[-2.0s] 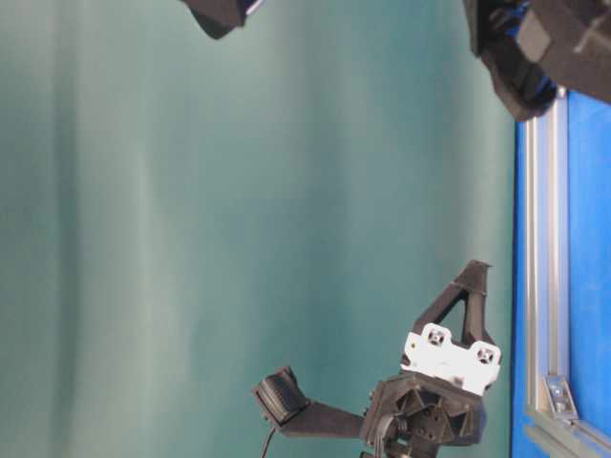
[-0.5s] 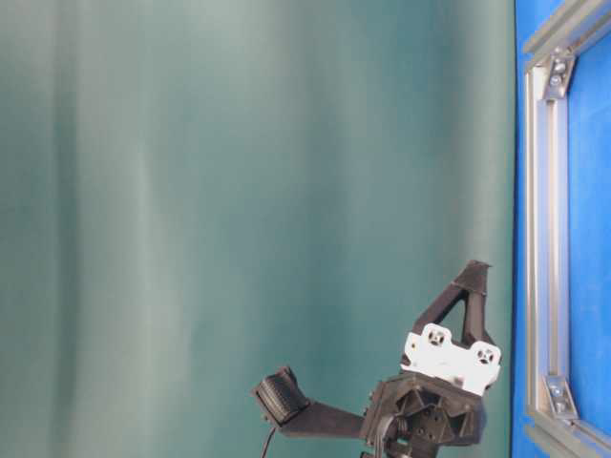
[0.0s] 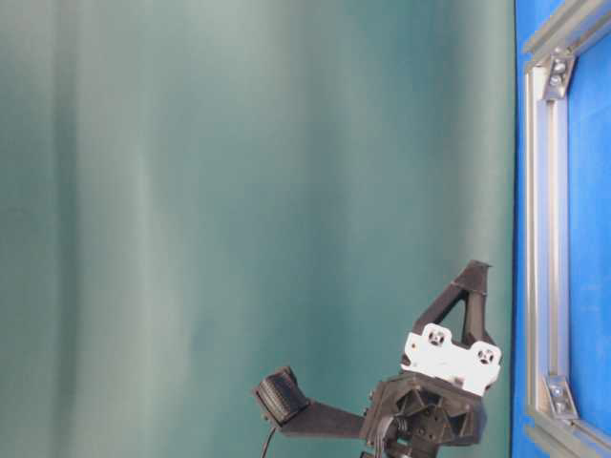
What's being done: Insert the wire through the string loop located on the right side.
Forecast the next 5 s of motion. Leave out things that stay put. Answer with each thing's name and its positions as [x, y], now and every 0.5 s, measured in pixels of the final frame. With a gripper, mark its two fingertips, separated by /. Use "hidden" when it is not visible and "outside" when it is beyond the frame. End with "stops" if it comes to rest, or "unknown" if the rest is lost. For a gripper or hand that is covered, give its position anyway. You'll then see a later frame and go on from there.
left gripper: [481, 262]/[481, 262] [481, 262]/[481, 262] [481, 262]/[481, 262] [481, 262]/[481, 262] [481, 262]/[481, 262] [481, 262]/[481, 262] [481, 262]/[481, 262] [481, 262]/[481, 262] [479, 262]/[479, 262] [501, 253]/[501, 253] [571, 219]/[571, 219]

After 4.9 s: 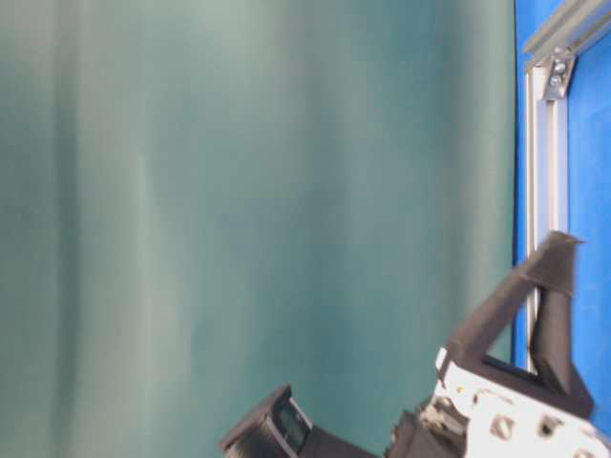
left gripper: [566, 236]/[566, 236] [585, 164]/[585, 164] [588, 73]/[588, 73] outside outside outside outside outside outside outside outside

